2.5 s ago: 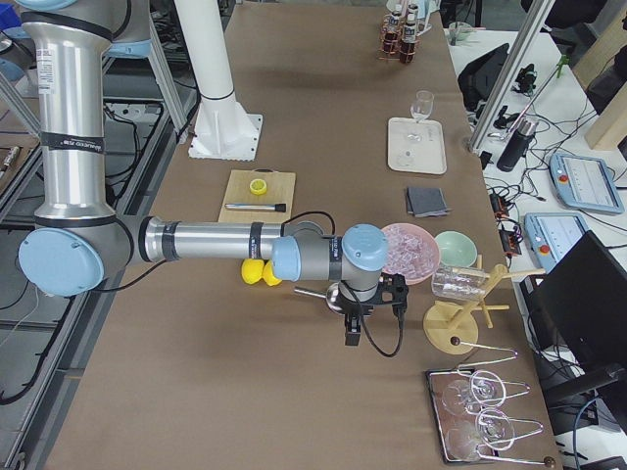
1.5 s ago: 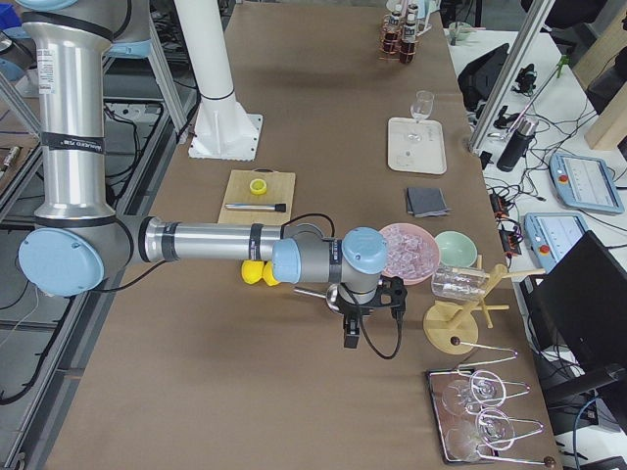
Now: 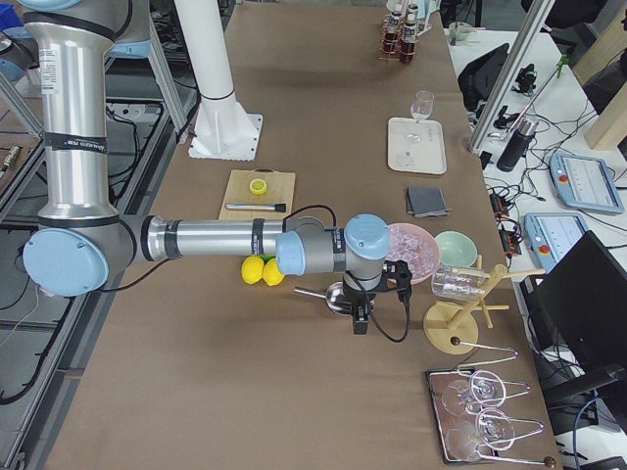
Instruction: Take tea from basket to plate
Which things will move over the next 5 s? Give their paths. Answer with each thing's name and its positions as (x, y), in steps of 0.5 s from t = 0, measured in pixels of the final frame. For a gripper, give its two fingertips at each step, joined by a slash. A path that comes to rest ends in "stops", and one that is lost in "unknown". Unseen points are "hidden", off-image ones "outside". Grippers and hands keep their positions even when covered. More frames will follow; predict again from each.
dark tea bottle: (409, 38) (409, 38) (409, 38) (409, 38) (409, 38) (408, 38) (407, 34) (405, 30) (397, 33) (377, 52) (357, 71)
dark tea bottle: (391, 31) (391, 31) (391, 31) (391, 31) (391, 31) (391, 31) (389, 26) (387, 22) (378, 24) (355, 41) (334, 58)
dark tea bottle: (409, 27) (409, 27) (409, 27) (409, 27) (409, 27) (408, 27) (407, 23) (405, 18) (397, 19) (375, 34) (354, 49)
copper wire basket: (400, 38) (400, 38) (400, 38) (400, 38) (400, 38) (400, 38) (398, 33) (396, 29) (388, 31) (365, 49) (344, 67)
robot's left gripper: outside/(338, 2) outside/(338, 1) outside outside outside outside outside outside outside outside (348, 13)/(353, 11)
robot's right gripper: (356, 294)/(359, 327) (363, 259)/(374, 290) (361, 213)/(378, 237) (365, 161)/(387, 178) (355, 139)/(377, 151) (346, 126)/(370, 137) (338, 120)/(364, 125) stops

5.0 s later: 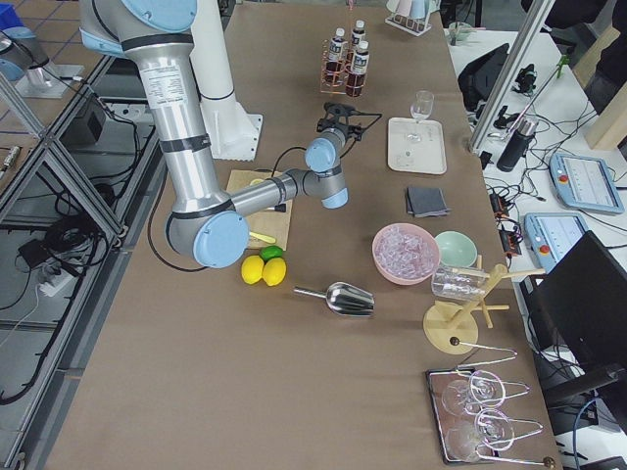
dark tea bottle: (358, 70) (356, 87) (355, 105) (354, 119) stops
dark tea bottle: (334, 57) (332, 74) (330, 90) (328, 103) stops
dark tea bottle: (355, 48) (352, 64) (350, 79) (348, 91) stops
copper wire basket: (344, 66) (342, 82) (340, 98) (339, 111) stops
robot's left gripper: (349, 11)/(354, 10) (343, 33)/(348, 32) (343, 51)/(349, 50) (344, 61)/(350, 59) stops
robot's right gripper: (334, 120)/(359, 126) (334, 120)/(359, 126) (335, 120)/(361, 125) (335, 120)/(360, 125) (335, 119)/(360, 124) (337, 114)/(361, 119) (344, 105)/(368, 110) (349, 96)/(372, 102) (352, 93)/(374, 98) (352, 94)/(373, 98) (353, 93)/(367, 96)

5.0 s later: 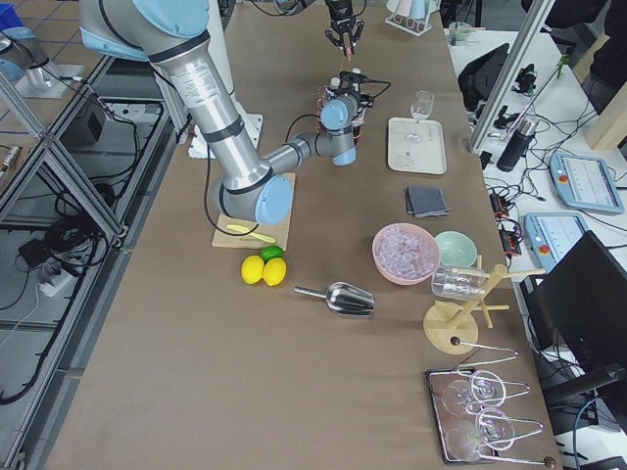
dark tea bottle: (354, 119) (357, 112) (360, 105) (363, 97) (386, 80) (420, 97) (427, 111) (426, 122) (424, 131) (418, 136) (414, 138)
dark tea bottle: (330, 104) (331, 104) (331, 104) (332, 104) (334, 103) (336, 102) (339, 92) (342, 79) (353, 65) (379, 45) (396, 33)
dark tea bottle: (352, 94) hidden hidden hidden hidden (358, 93) (361, 84) (365, 73) (376, 59) (400, 41) (415, 29)
copper wire basket: (340, 112) (341, 112) (341, 112) (342, 113) (344, 113) (345, 111) (348, 100) (351, 87) (362, 71) (388, 51) (405, 38)
robot's left gripper: (345, 60)/(351, 58) (346, 59)/(351, 58) (346, 58)/(352, 57) (347, 58)/(353, 57) (347, 57)/(353, 56) (346, 56)/(352, 55) (352, 44)/(358, 43) (357, 31)/(363, 30) (371, 24)/(377, 23) (402, 5)/(407, 5) outside
robot's right gripper: (353, 93)/(368, 96) (355, 95)/(364, 97) (358, 83)/(366, 85) (367, 63)/(375, 66) (389, 47)/(398, 50) (429, 63)/(438, 66) (457, 83)/(466, 87) (446, 96)/(454, 100) (431, 105)/(438, 109) (426, 109)/(432, 113) (422, 111)/(429, 115)

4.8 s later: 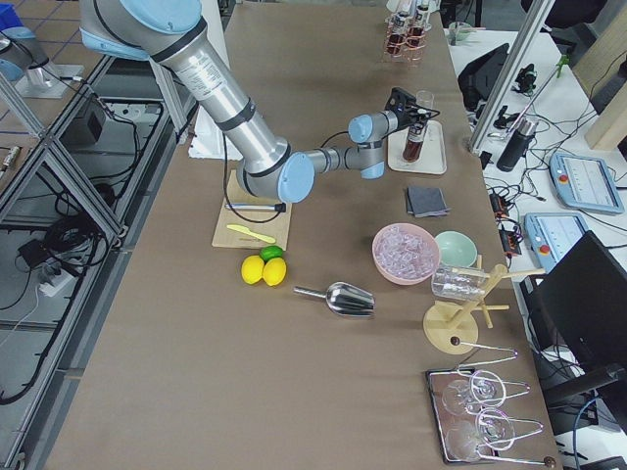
robot's left gripper: outside outside outside outside outside outside outside outside outside outside outside/(348, 3)
robot's right gripper: (423, 111)/(430, 115) (421, 111)/(428, 116) (419, 112)/(425, 116) (416, 109)/(430, 118) (415, 105)/(434, 116) (426, 118)/(446, 131) (420, 152)/(436, 171) (395, 180)/(399, 206) (361, 222)/(353, 249) (330, 280)/(320, 310) (313, 314)/(308, 347)

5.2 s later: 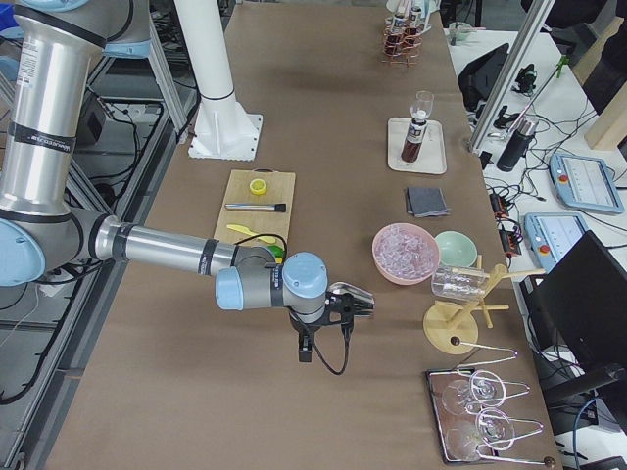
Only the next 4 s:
robot's left gripper: outside/(344, 6) outside/(343, 7) outside/(344, 5) outside/(341, 3) outside/(338, 0) outside stops
robot's right gripper: (310, 320)/(308, 354) (333, 301)/(333, 334) stops

